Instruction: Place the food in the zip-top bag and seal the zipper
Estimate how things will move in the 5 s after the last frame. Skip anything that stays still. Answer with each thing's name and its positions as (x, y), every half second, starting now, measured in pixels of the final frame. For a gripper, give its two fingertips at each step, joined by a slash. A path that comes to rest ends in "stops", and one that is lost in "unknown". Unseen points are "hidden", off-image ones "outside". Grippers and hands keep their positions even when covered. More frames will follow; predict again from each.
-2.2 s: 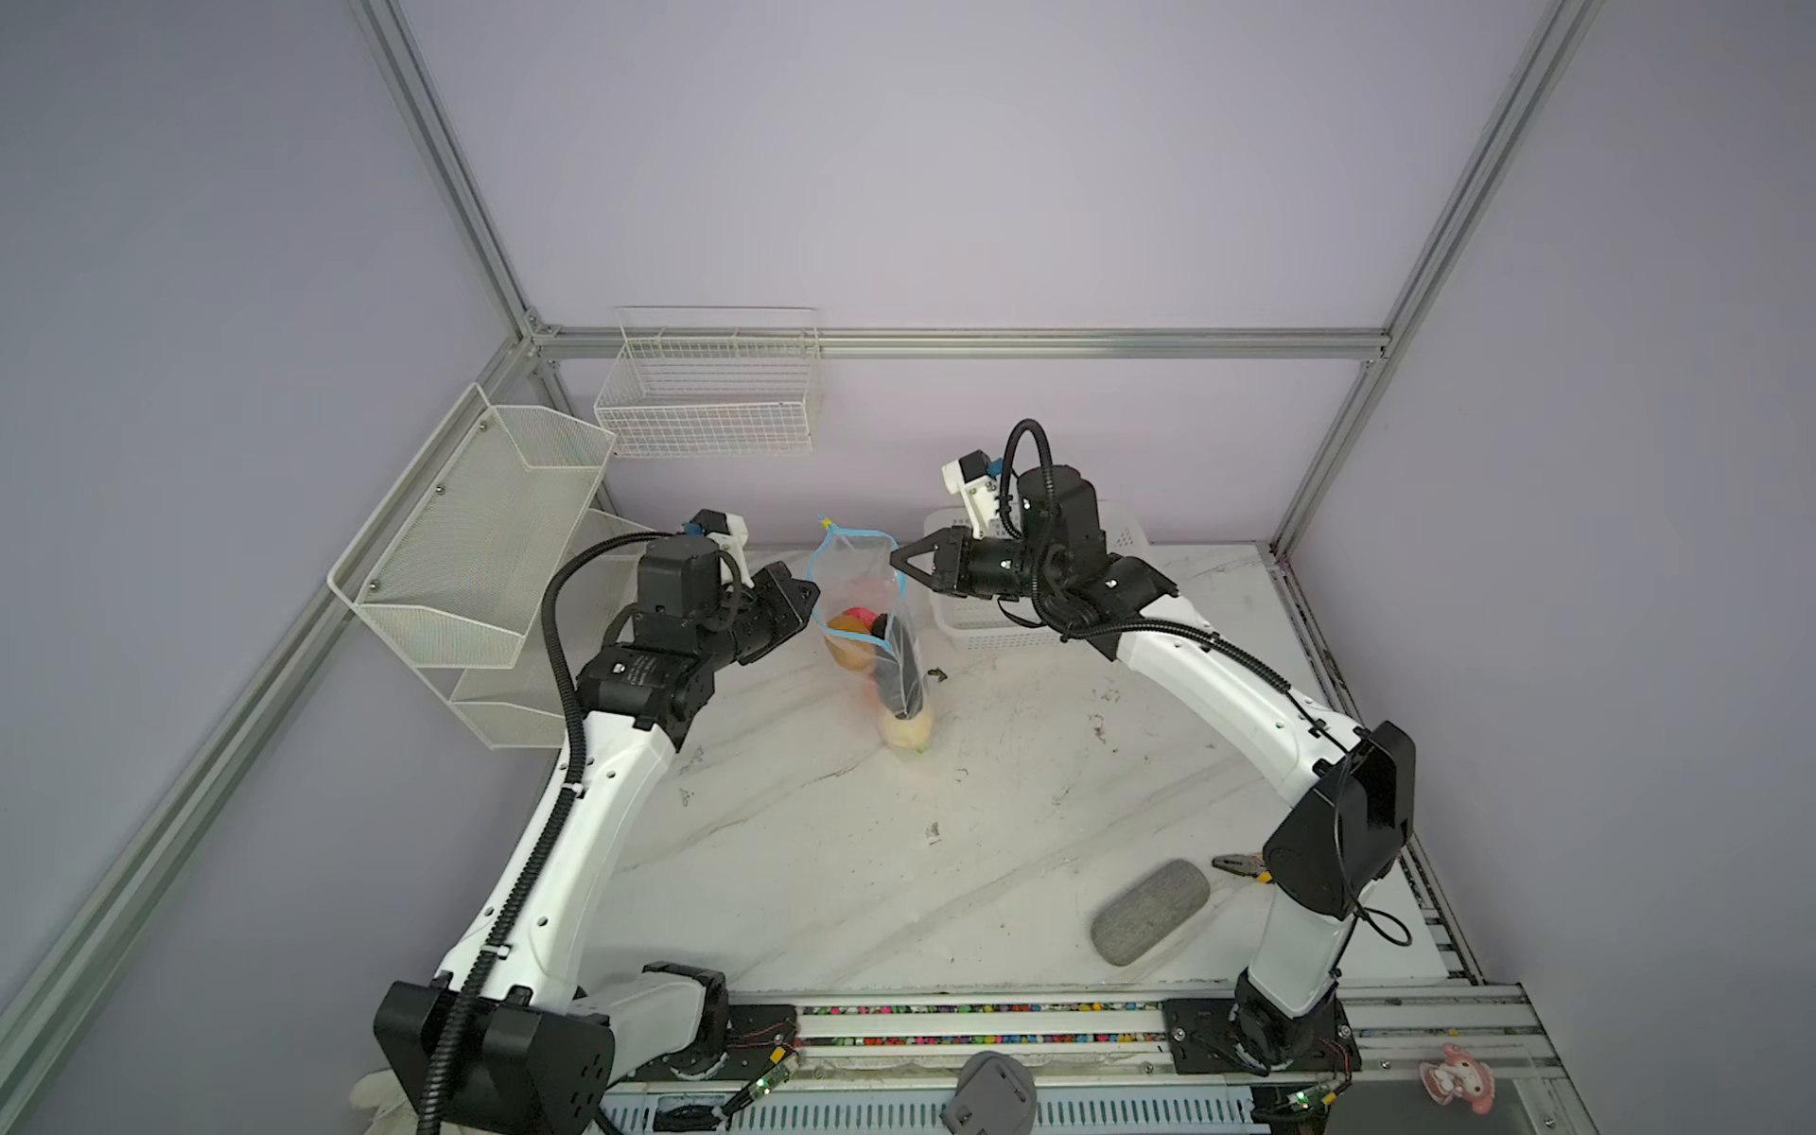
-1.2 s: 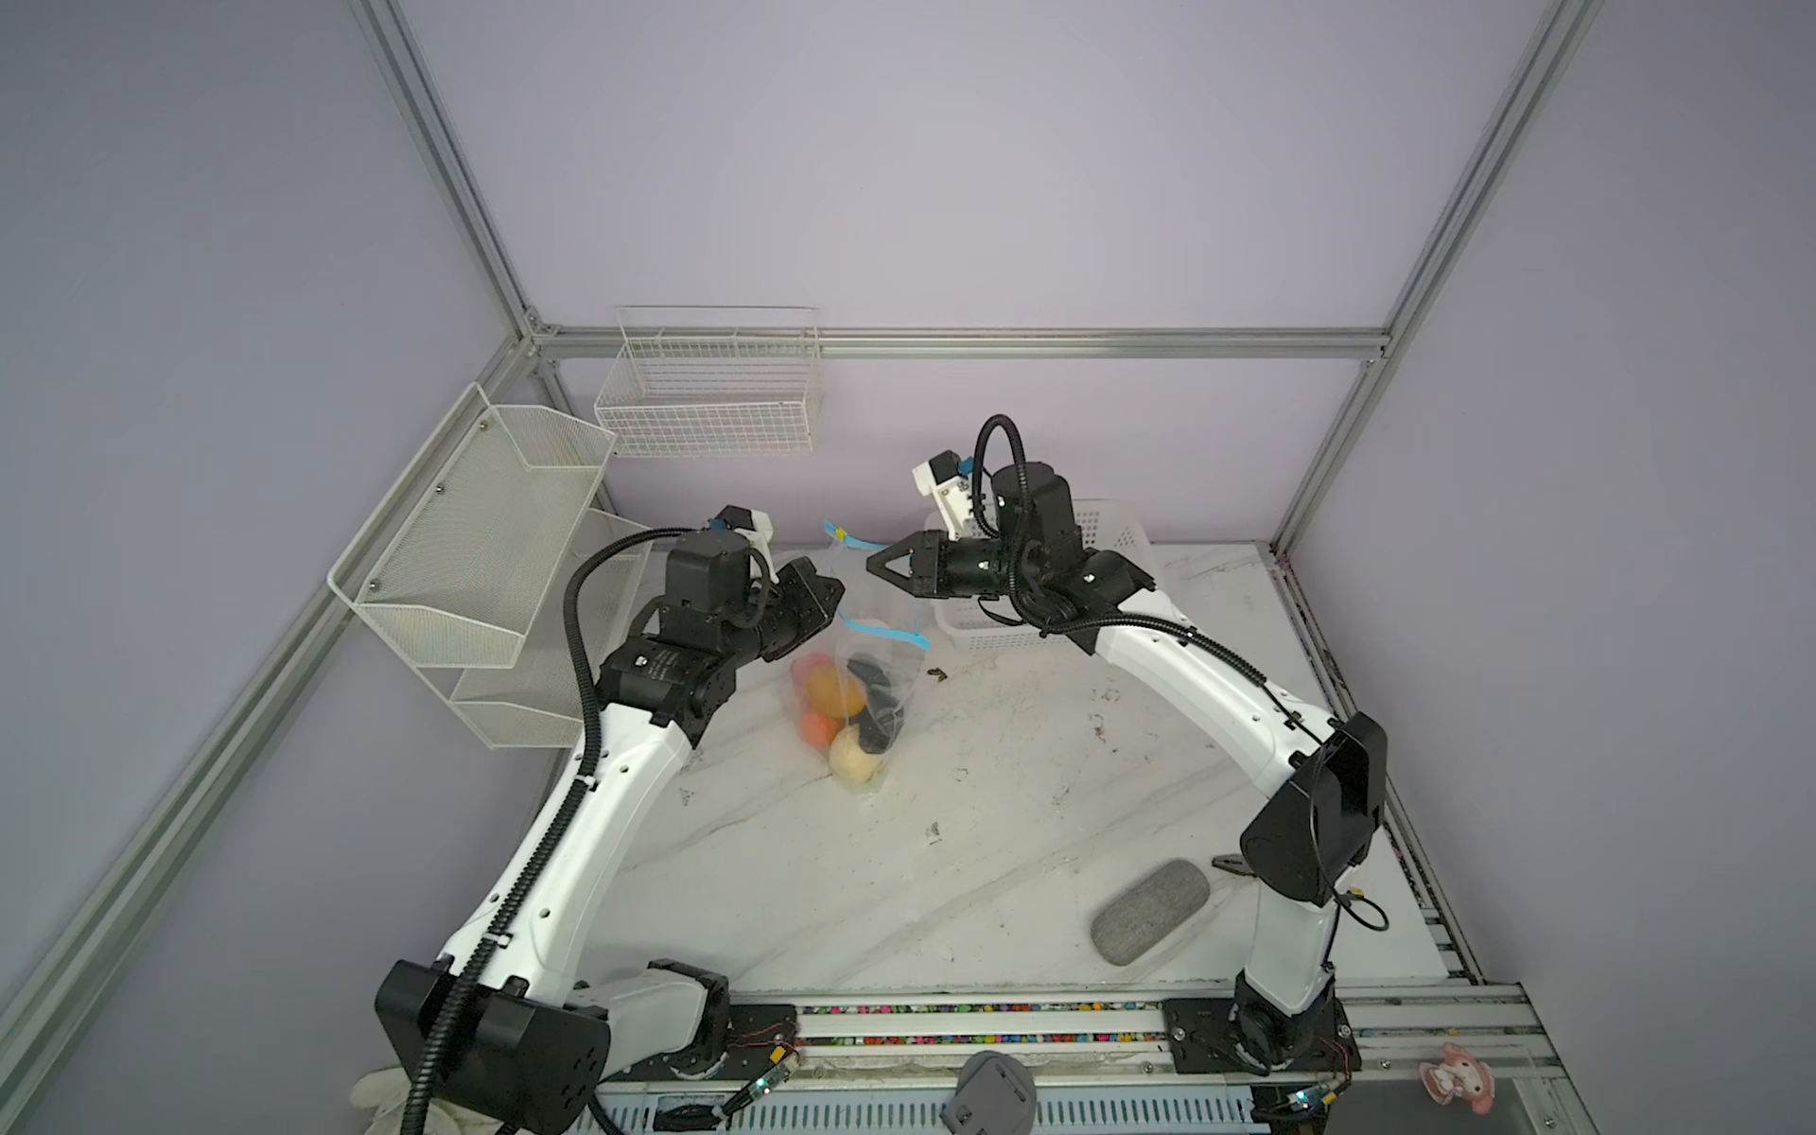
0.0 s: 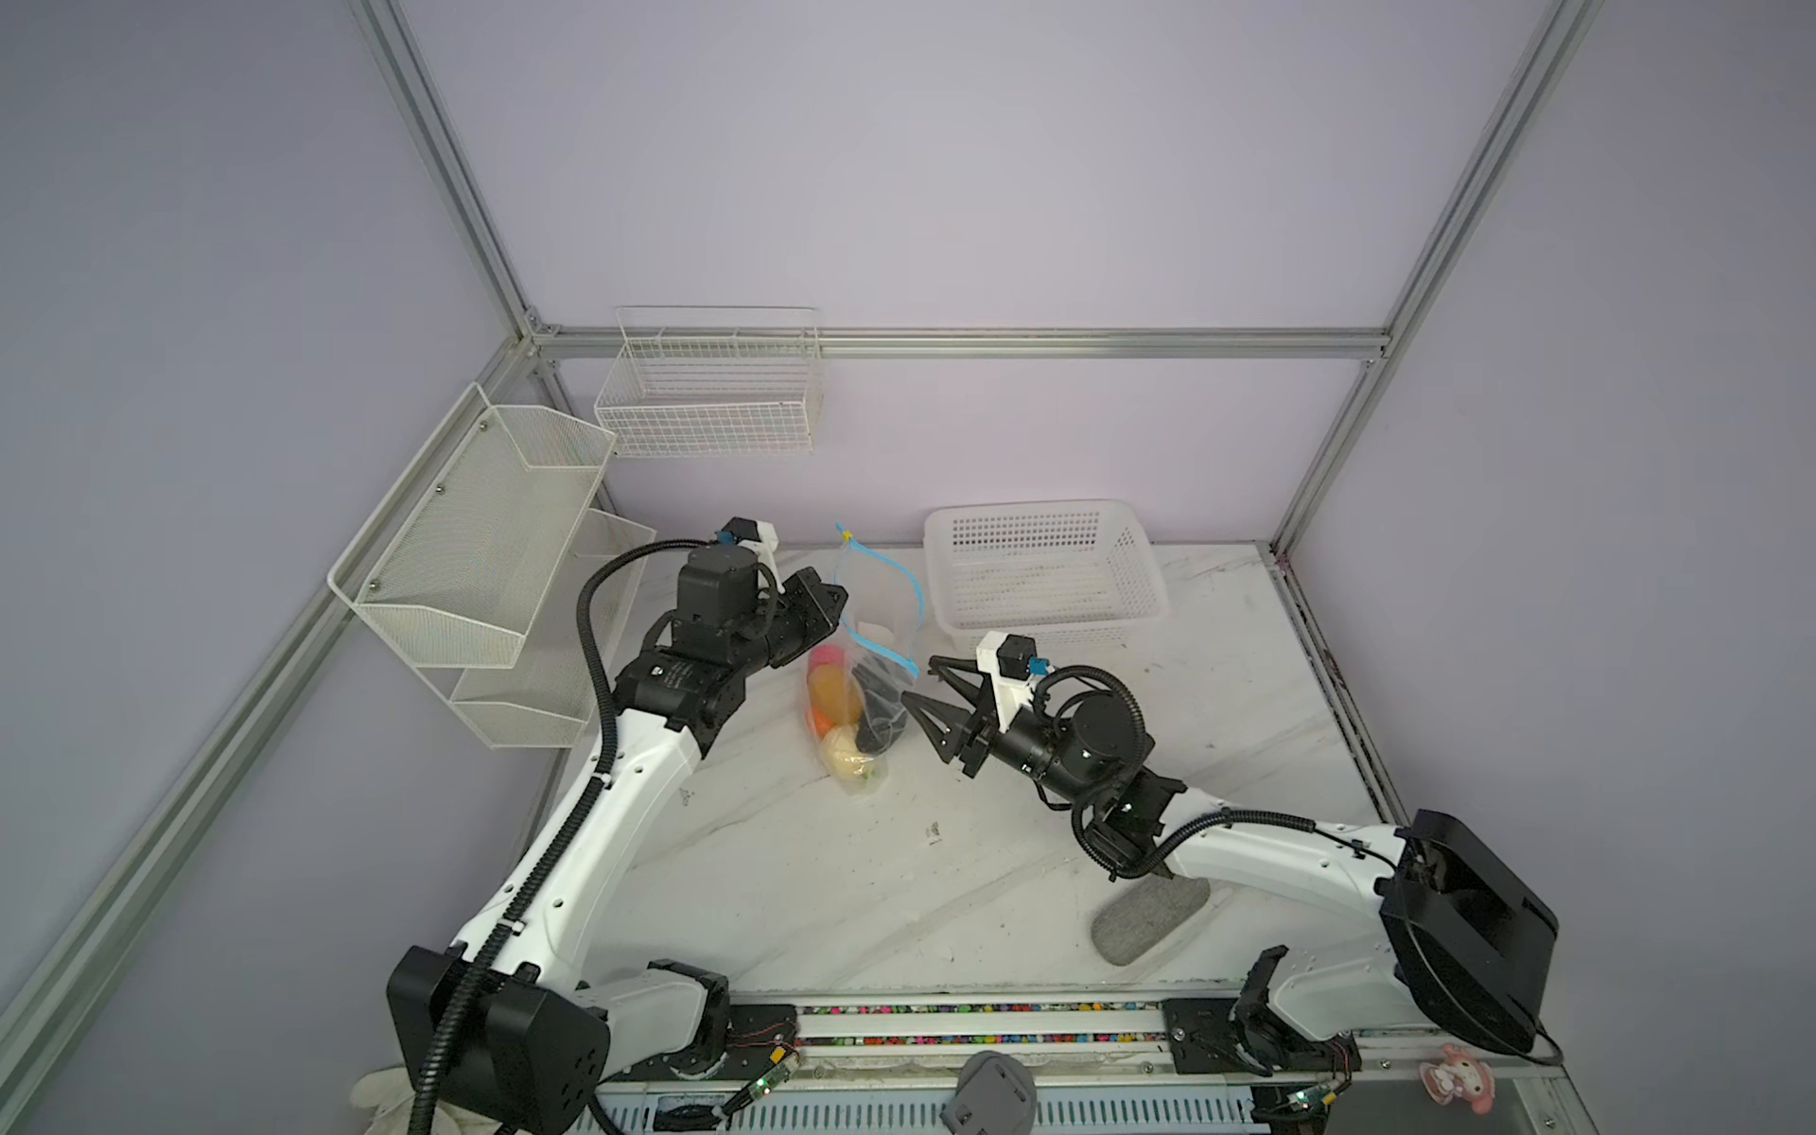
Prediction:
clear zip-top bag with blue zipper, holding toy food: (863, 672) (863, 672) (863, 670) (873, 659) (897, 654) (916, 658) stops
robot's left gripper: (845, 594)/(846, 593) (845, 593)/(846, 593) (837, 601)/(850, 591) (785, 584)/(830, 561) (783, 567)/(830, 563) (762, 549)/(797, 564) (783, 575)/(806, 603) (791, 569)/(811, 597) (794, 554)/(812, 586) (816, 561)/(824, 578) (818, 565)/(823, 578)
robot's right gripper: (903, 697)/(930, 664) (901, 674)/(912, 663) (907, 666)/(909, 664) (924, 630)/(925, 628) (959, 605)/(961, 603) (994, 602)/(995, 600) stops

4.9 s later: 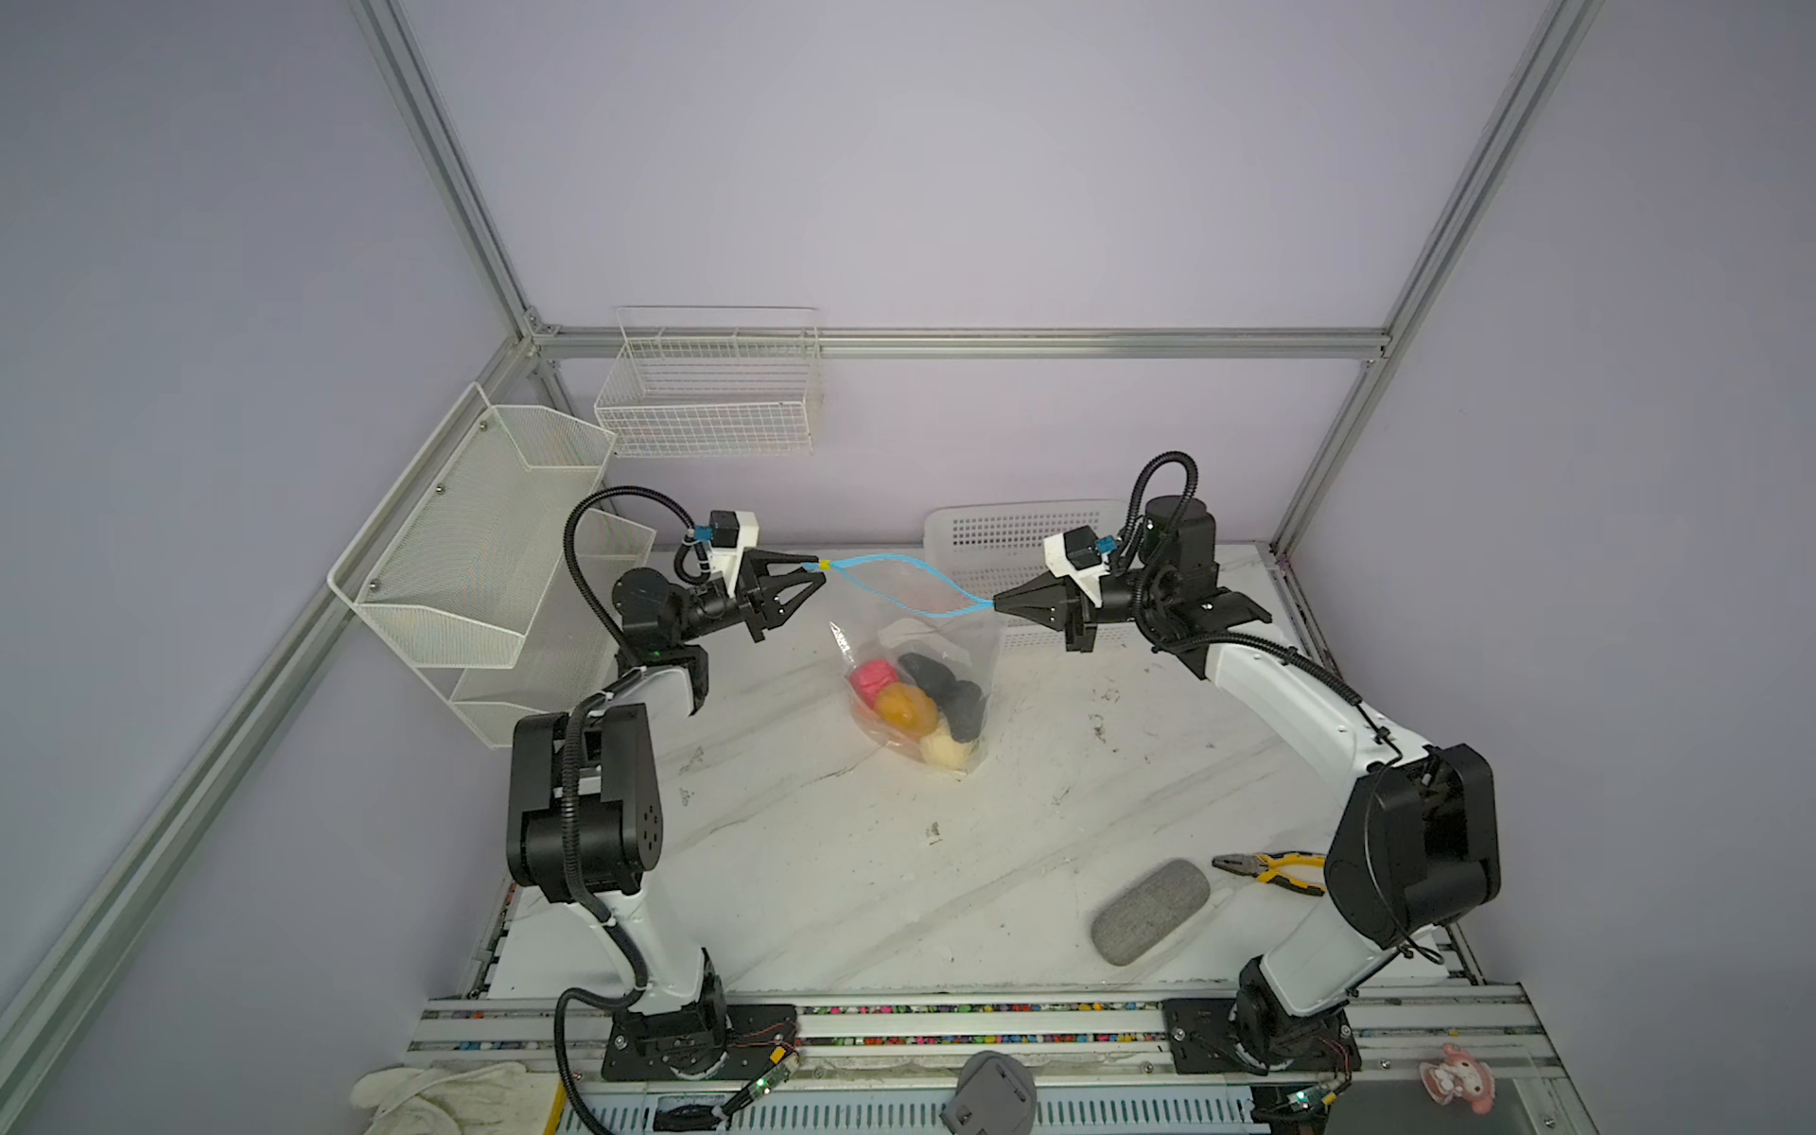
clear zip-top bag with blue zipper, holding toy food: (914, 661) (916, 657) (915, 650) (922, 647) (931, 669) (932, 671) (930, 681) (928, 689) (926, 696) stops
robot's left gripper: (818, 564)/(824, 579) (821, 572)/(821, 573) (812, 564)/(812, 565) (813, 602)/(814, 603) (819, 618)/(820, 619) (845, 637)/(846, 637) (851, 648)/(852, 649) stops
robot's right gripper: (998, 604)/(998, 602) (1001, 602)/(1001, 599) (1009, 586)/(1009, 584) (1025, 558)/(1025, 555) (1030, 578)/(1031, 575) (1026, 602)/(1035, 563) (909, 652)/(901, 604) (872, 676)/(860, 634) (864, 666)/(857, 643) (864, 656)/(860, 643) (864, 651)/(861, 639)

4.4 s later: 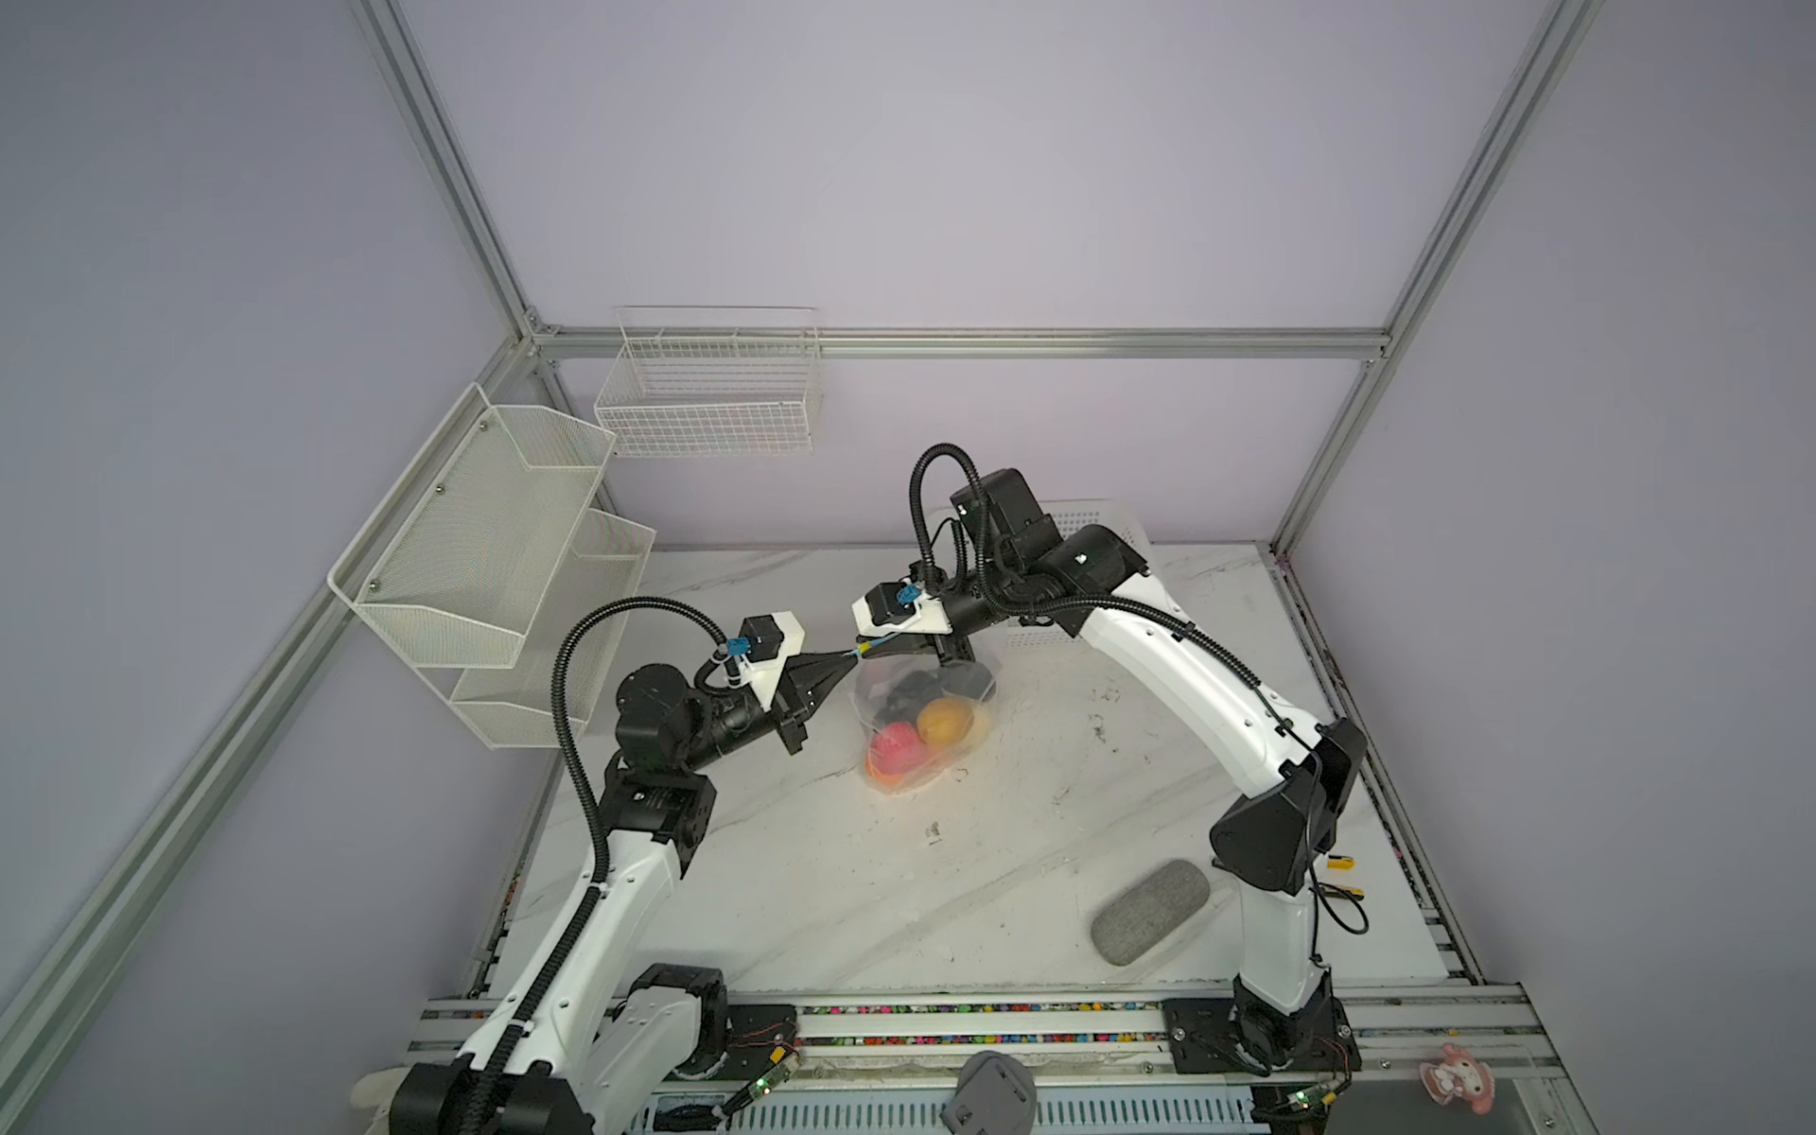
clear zip-top bag with blue zipper, holding toy food: (925, 701) (919, 700) (913, 699) (905, 697) (891, 694) (880, 689) stops
robot's left gripper: (853, 657)/(854, 658) (848, 653)/(849, 654) (836, 643)/(837, 644) (823, 638)/(824, 639) (802, 630)/(803, 631) (783, 622)/(785, 623) (772, 620)/(773, 621) stops
robot's right gripper: (864, 659)/(859, 643) (864, 652)/(860, 640) (860, 639)/(858, 628) (867, 630)/(865, 618) (874, 619)/(873, 608) (886, 608)/(886, 598) (903, 599)/(902, 589) (925, 589)/(925, 580) (950, 580)/(951, 570) (964, 577)/(965, 567) (973, 580)/(974, 565)

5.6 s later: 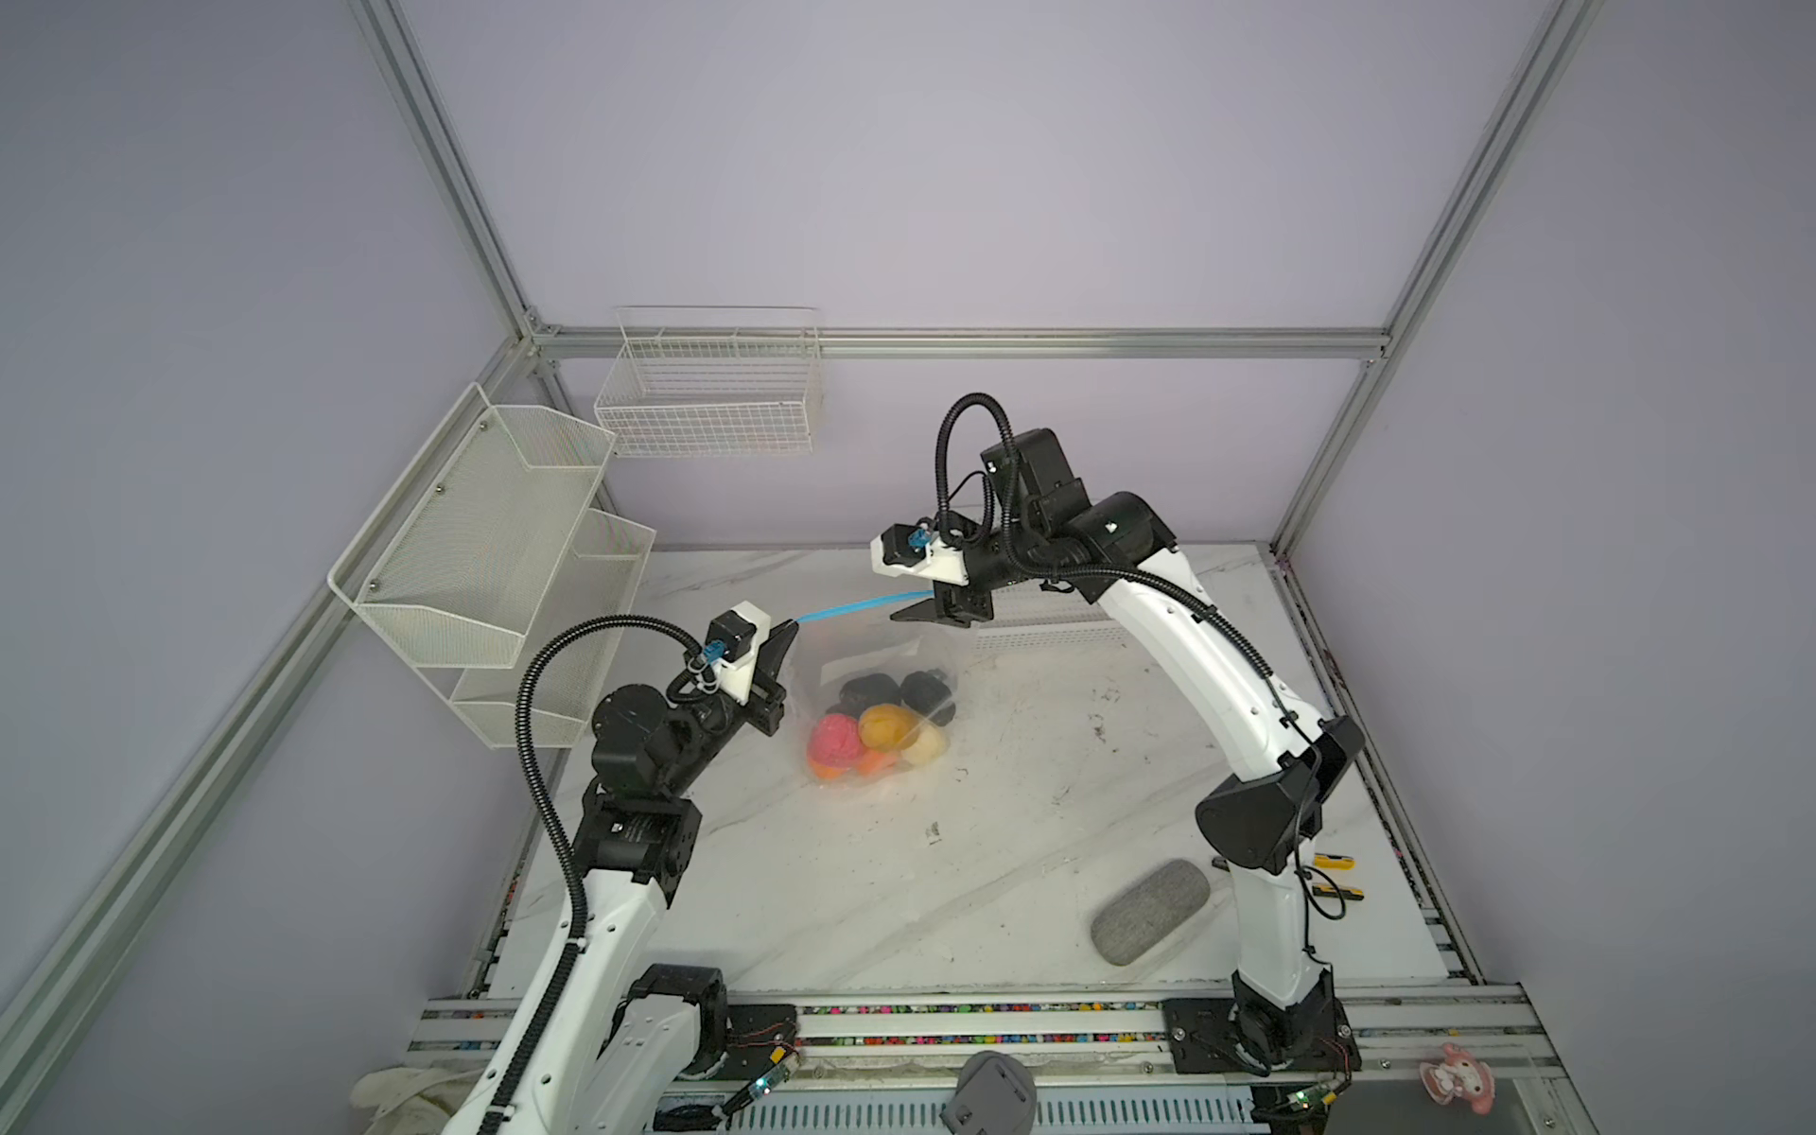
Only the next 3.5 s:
clear zip-top bag with blue zipper, holding toy food: (877, 690) (871, 690) (871, 690) (871, 690) (810, 732) (884, 775) (914, 783) (926, 783)
robot's left gripper: (794, 625)/(795, 625) (795, 623)/(796, 623) (783, 613)/(808, 630) (715, 593)/(796, 619) (683, 644)/(756, 626) (654, 658)/(730, 632) (679, 746)/(751, 731) (698, 724)/(766, 718)
robot's right gripper: (895, 618)/(890, 564) (889, 619)/(888, 605) (895, 615)/(894, 611) (893, 622)/(895, 620) (787, 675)/(790, 676) (965, 723)/(970, 727) (1096, 657)/(1165, 654) (1151, 657)/(1218, 664)

